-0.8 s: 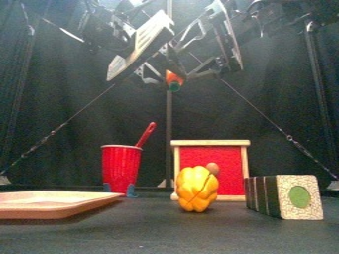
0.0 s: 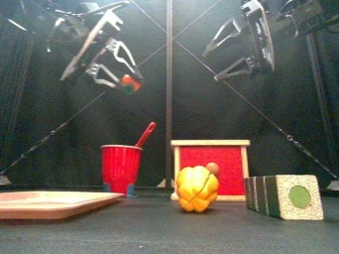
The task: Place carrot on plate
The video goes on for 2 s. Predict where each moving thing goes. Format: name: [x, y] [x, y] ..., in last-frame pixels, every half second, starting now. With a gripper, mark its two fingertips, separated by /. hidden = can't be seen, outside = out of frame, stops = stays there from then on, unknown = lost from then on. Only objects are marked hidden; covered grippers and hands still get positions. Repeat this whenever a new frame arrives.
orange toy carrot with green top: [130, 84] [92, 123] [53, 163] [56, 179] [69, 189]
left gripper: [121, 88]/[141, 81] [76, 130]/[103, 124] [31, 172]/[65, 167] [24, 187]/[64, 177] [28, 196]/[73, 178]

